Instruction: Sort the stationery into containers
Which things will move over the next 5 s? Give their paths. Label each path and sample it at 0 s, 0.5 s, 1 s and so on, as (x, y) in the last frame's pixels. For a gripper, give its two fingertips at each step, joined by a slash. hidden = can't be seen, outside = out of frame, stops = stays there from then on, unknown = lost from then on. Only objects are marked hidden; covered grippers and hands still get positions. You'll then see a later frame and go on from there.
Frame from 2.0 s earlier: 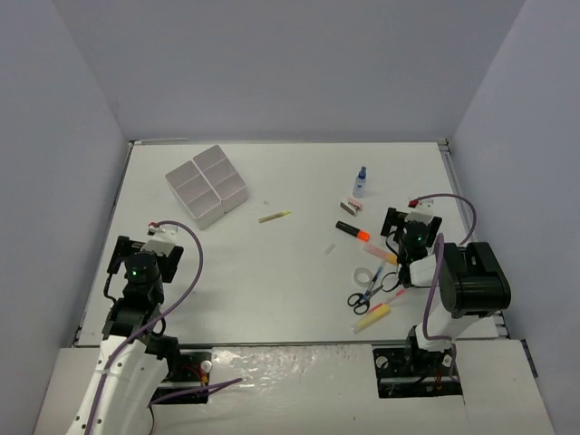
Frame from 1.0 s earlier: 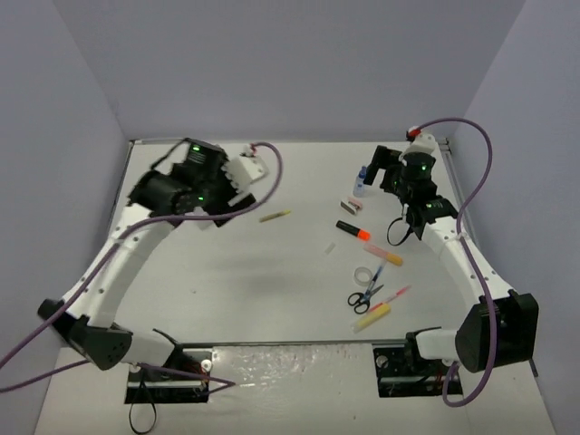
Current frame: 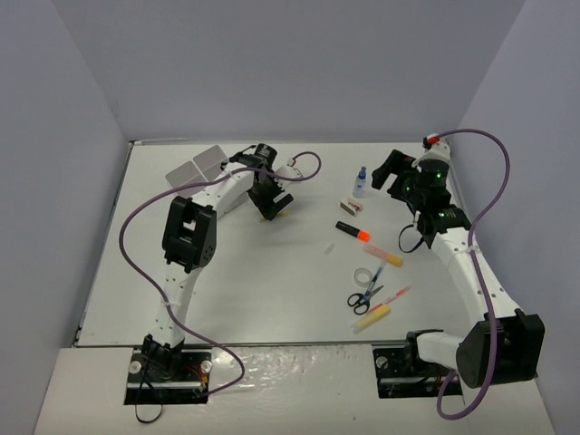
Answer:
thin yellow highlighter pen: (275, 217) (275, 217) (276, 217) (250, 191) (211, 184) (209, 196) (209, 198) (210, 200) (212, 208) (210, 202) (228, 198)
clear pen cap: (330, 248) (330, 248) (330, 248) (330, 248) (330, 248) (330, 248) (330, 248) (330, 248) hidden (295, 145) (267, 139)
robot's left gripper: (261, 203)/(273, 221) (268, 210)/(277, 225) (276, 219)/(277, 222) (252, 193)/(255, 196) (208, 187)/(212, 189) (205, 201)/(209, 204) (204, 204)/(208, 207) (205, 206)/(210, 209) (207, 208)/(211, 211) (207, 206)/(211, 209) (229, 195)/(232, 198)
robot's right gripper: (374, 172)/(402, 182) (372, 188)/(398, 199) (364, 199)/(390, 210) (341, 219)/(360, 226) (322, 236)/(341, 241) (322, 243)/(337, 247) (321, 241)/(335, 246) (326, 241)/(331, 242) (325, 239)/(329, 240) (302, 153)/(307, 153) (269, 118)/(273, 117)

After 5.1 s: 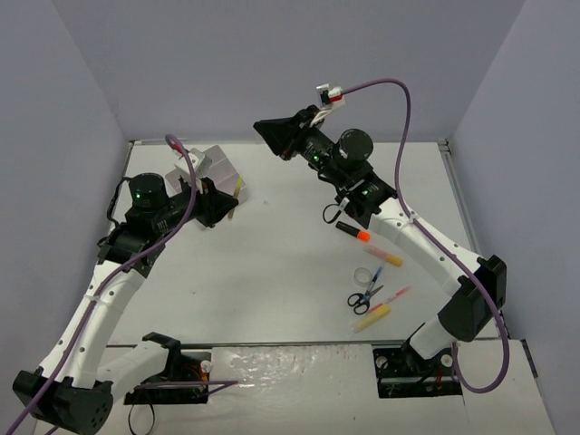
clear pen cap: (256, 137) (251, 154) (247, 156) (243, 158) (242, 159) (241, 161) (241, 162) (242, 161) (241, 159) (241, 162) (239, 165)
robot's right gripper: (256, 124)/(259, 122) (249, 142)/(252, 139) (245, 143)/(249, 140) (241, 146)/(244, 144) (240, 147)/(243, 145) (238, 149)/(241, 147) (239, 150)/(242, 148) (239, 150)/(242, 149) (239, 146)/(242, 144) (239, 151)/(242, 150) (238, 152)/(241, 151)

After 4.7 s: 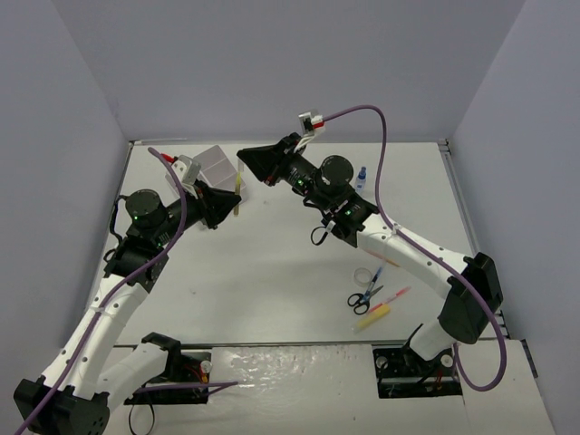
thin yellow highlighter pen: (237, 194) (237, 193) (236, 193) (234, 191) (231, 192) (225, 192) (222, 193) (223, 196) (223, 199) stops
clear pen cap: (240, 165) (239, 165) (238, 166) (235, 169) (232, 174) (227, 177) (225, 179) (225, 183) (225, 186) (224, 188) (223, 191)
robot's left gripper: (236, 193)/(240, 195) (236, 192)/(239, 194) (235, 192)/(239, 194) (235, 192)/(238, 194) (230, 191)/(233, 193) (222, 189)/(226, 191) (220, 192)/(224, 194) (220, 196)/(224, 198) (220, 197)/(224, 199) stops
robot's right gripper: (239, 152)/(242, 150) (238, 152)/(241, 150) (236, 153)/(239, 152) (235, 154)/(238, 152) (232, 164)/(234, 163) (224, 167)/(227, 166) (222, 171)/(225, 170) (224, 175)/(228, 174) (224, 177)/(227, 176) (223, 182)/(226, 181) (222, 183)/(226, 182)

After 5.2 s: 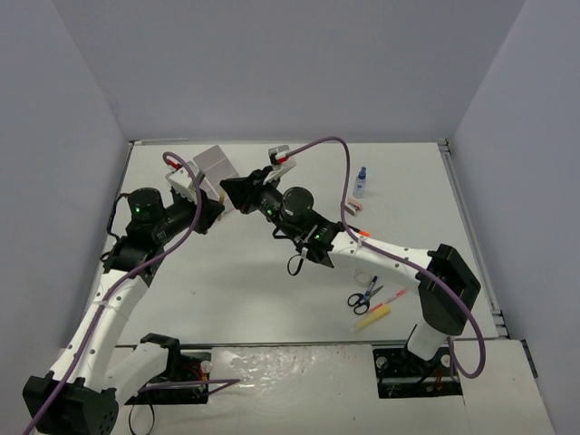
thin yellow highlighter pen: (221, 203) hidden (213, 194) (209, 183) hidden (160, 165) (163, 158) (171, 161) (176, 167) hidden hidden
clear pen cap: (223, 192) hidden hidden (201, 168) hidden hidden (158, 147) (163, 147) hidden hidden hidden
robot's left gripper: (218, 202)/(222, 204) (219, 204)/(223, 206) (217, 197)/(221, 199) (210, 178)/(214, 181) (174, 137)/(179, 139) (151, 167)/(156, 168) (158, 155)/(162, 156) (175, 165)/(179, 165) (177, 175)/(181, 175) (179, 175)/(185, 176) (178, 176)/(188, 177)
robot's right gripper: (221, 185)/(225, 184) (215, 195)/(219, 194) (214, 198)/(221, 195) (230, 210)/(237, 206) (278, 170)/(285, 168) (288, 167)/(295, 166) (275, 177)/(283, 176) (283, 177)/(291, 176) stops

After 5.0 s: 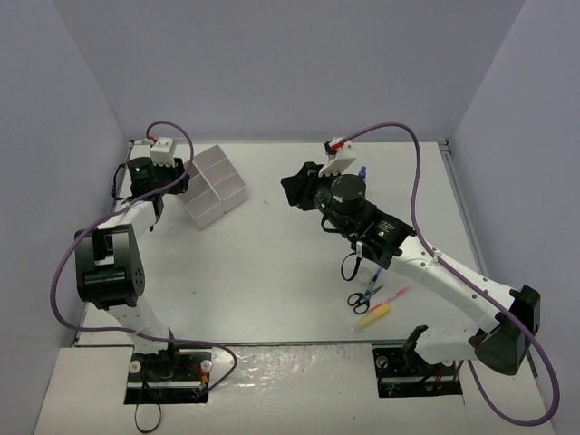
thin pink highlighter pen: (390, 299) (390, 299) (390, 299) (390, 299) (390, 299) (390, 299) (390, 299) (390, 299) (388, 299) (383, 292) (390, 246)
robot's left gripper: (178, 176)/(188, 177) (153, 165)/(173, 165) (154, 167)/(175, 169) (166, 176)/(185, 178) (177, 184)/(195, 186) (185, 193)/(202, 193) stops
robot's right gripper: (284, 179)/(295, 178) (321, 174)/(344, 176) (340, 201)/(364, 201) (354, 221)/(370, 218) (371, 226)/(387, 228) (397, 249)/(405, 255) (408, 266)/(419, 280) (401, 282)/(411, 295) (399, 287)/(403, 293) (399, 281)/(401, 284) (413, 239)/(416, 241)

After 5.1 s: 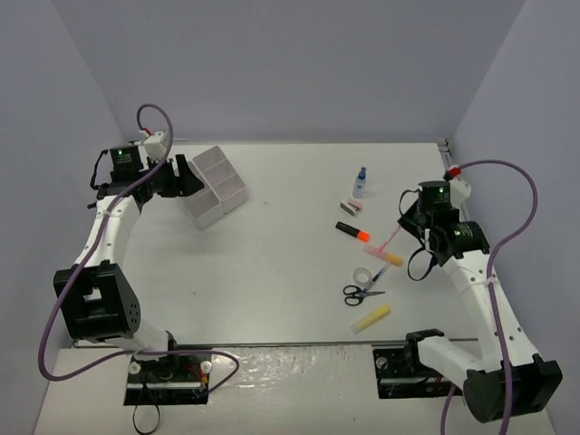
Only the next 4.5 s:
thin pink highlighter pen: (391, 237) (300, 179) (234, 161) (189, 154) (187, 163) (194, 169) hidden (197, 169) stops
robot's left gripper: (186, 184)/(203, 184) (181, 179)/(198, 179) (120, 180)/(141, 170) (122, 184)/(143, 175) (125, 182)/(145, 173) (128, 180)/(148, 172) (130, 180)/(150, 172) (133, 180)/(152, 173) (137, 184)/(156, 177) (138, 185)/(157, 177)
robot's right gripper: (405, 217)/(409, 219) (302, 152)/(306, 152) (198, 133)/(202, 132) (182, 143)/(186, 141) (187, 159)/(190, 157) (183, 179)/(203, 168) (190, 156)/(221, 140) (286, 180)/(322, 174) (357, 230)/(390, 241) (372, 257)/(397, 275)

